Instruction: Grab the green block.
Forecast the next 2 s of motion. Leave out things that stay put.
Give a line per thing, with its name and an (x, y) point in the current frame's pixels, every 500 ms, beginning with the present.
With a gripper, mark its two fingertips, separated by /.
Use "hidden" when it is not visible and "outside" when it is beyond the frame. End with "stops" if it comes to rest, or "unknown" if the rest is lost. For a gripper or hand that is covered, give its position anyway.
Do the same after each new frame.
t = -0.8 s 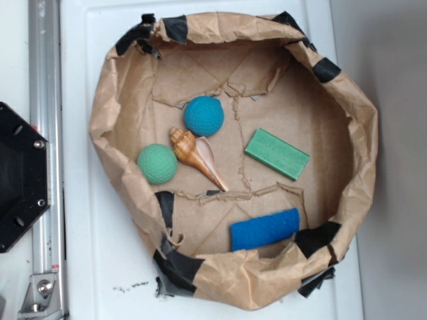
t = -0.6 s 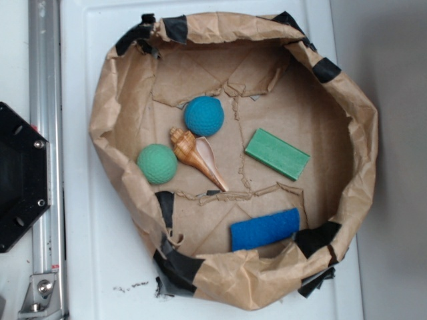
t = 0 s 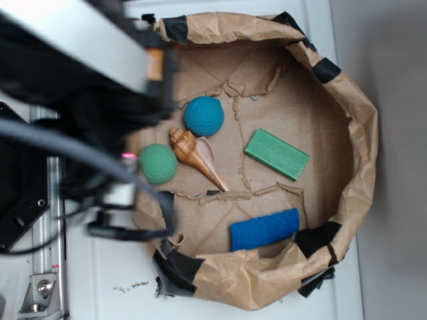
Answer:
black robot gripper: (120, 113)/(110, 170) (203, 111)/(191, 166) (269, 113)/(256, 166) (301, 120)/(284, 171) (292, 123)/(275, 173)

